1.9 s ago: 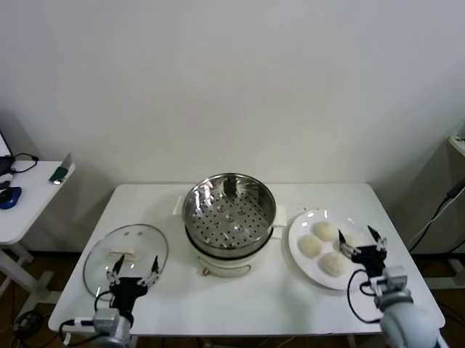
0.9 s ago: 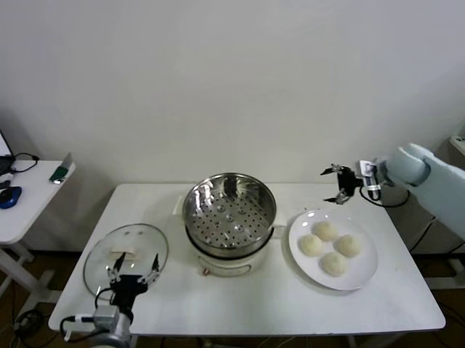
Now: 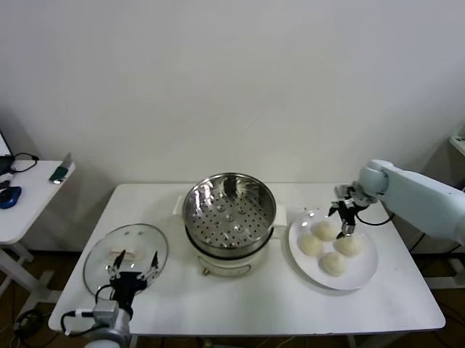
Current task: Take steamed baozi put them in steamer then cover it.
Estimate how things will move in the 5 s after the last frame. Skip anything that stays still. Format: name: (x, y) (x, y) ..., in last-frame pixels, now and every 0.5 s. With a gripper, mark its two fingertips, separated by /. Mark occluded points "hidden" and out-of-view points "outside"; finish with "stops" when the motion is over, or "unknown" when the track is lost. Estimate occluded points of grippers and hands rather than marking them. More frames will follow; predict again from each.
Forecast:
white steamed baozi: (325, 231) (325, 230) (321, 215) (283, 167) (237, 159) (225, 185) (231, 199) stops
robot's right gripper: (330, 218)/(337, 240) (326, 222)/(330, 239) (321, 203)/(326, 217) (263, 138)/(276, 150) (215, 162)/(232, 166) (218, 190)/(234, 192) (226, 198)/(242, 200) (223, 196)/(248, 199) (239, 169)/(265, 178) (303, 174)/(321, 196) (323, 216)/(334, 242)

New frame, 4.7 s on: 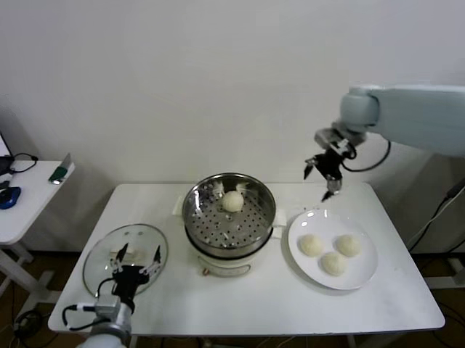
white steamed baozi: (310, 245) (310, 245) (310, 245) (310, 245) (310, 244) (308, 216) (296, 181) (242, 160) (214, 193) (209, 210) (206, 213)
robot's right gripper: (316, 194)/(330, 218) (324, 223)/(333, 249) (318, 232)/(324, 257) (315, 232)/(319, 256) (313, 236)/(316, 255) (314, 217)/(318, 235) (291, 153)/(295, 174) (229, 159)/(234, 180) (216, 191)/(220, 211) (212, 201)/(214, 221) (210, 200)/(211, 222)

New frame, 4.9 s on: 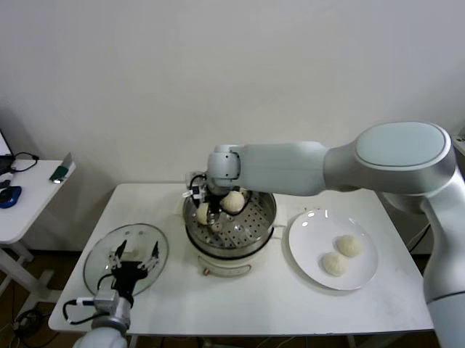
robot's right gripper: (209, 202)/(211, 222) (213, 190)/(216, 215) (273, 175)/(278, 201) (331, 210)/(338, 237) (339, 238)/(345, 265) (336, 246)/(341, 273) (332, 247)/(337, 274) (332, 249)/(337, 274) (335, 248)/(340, 273) (335, 251)/(341, 274) (336, 250)/(341, 270)

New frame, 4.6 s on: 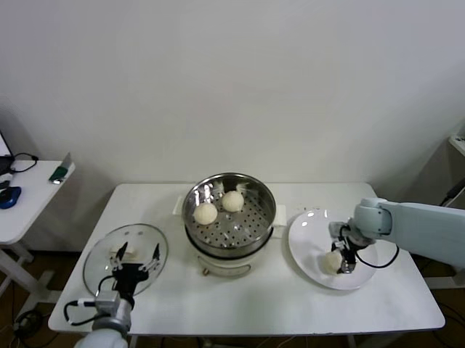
white steamed baozi: (335, 262) (335, 253) (327, 225) (293, 183) (248, 190) (233, 222) (228, 231) (225, 236) stops
robot's right gripper: (336, 251)/(341, 274) (336, 248)/(341, 268) (329, 216)/(339, 234) (283, 155)/(301, 171) (233, 190)/(257, 198) (225, 226)/(248, 231) (219, 234)/(241, 239) (215, 228)/(243, 234) (250, 184)/(275, 200) (320, 180)/(336, 203) (353, 211)/(364, 236)

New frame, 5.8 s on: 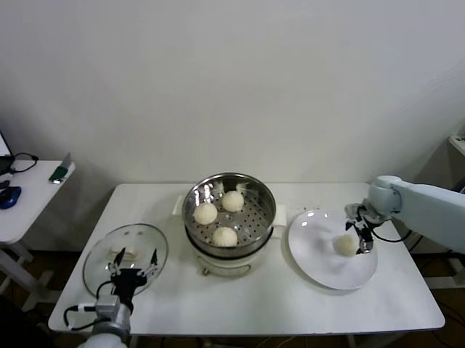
white steamed baozi: (348, 246) (348, 244) (347, 243) (339, 220) (305, 180) (282, 185) (264, 201) (252, 212) (251, 216) stops
robot's left gripper: (123, 247)/(154, 248) (123, 248)/(154, 248) (123, 246)/(154, 247) (125, 245)/(155, 246) (127, 242)/(157, 243) (125, 240)/(156, 242) (123, 240)/(154, 241) stops
robot's right gripper: (349, 231)/(359, 255) (350, 235)/(358, 258) (349, 235)/(355, 255) (341, 213)/(348, 234) (305, 167)/(312, 189) (257, 172)/(264, 195) (256, 194)/(263, 216) (254, 203)/(261, 224) (251, 204)/(260, 227) (248, 185)/(255, 210) (250, 121)/(241, 145)

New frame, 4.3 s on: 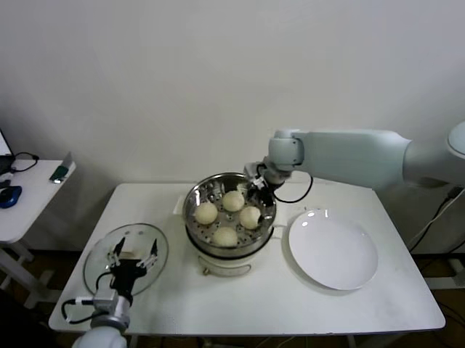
robot's left gripper: (123, 237)/(154, 238) (123, 237)/(154, 239) (121, 234)/(152, 238) (115, 229)/(146, 234) (106, 223)/(138, 231) (97, 221)/(122, 234) (118, 239)/(129, 252) (118, 242)/(124, 257) (114, 238)/(120, 253) (116, 234)/(121, 247) (120, 240)/(122, 245)
robot's right gripper: (252, 197)/(261, 222) (241, 149)/(238, 174) (285, 101)/(267, 122) (343, 128)/(317, 141) (376, 187)/(347, 193) (377, 233)/(347, 237) (374, 251)/(344, 253) (371, 254)/(341, 256) (367, 255)/(337, 257) stops

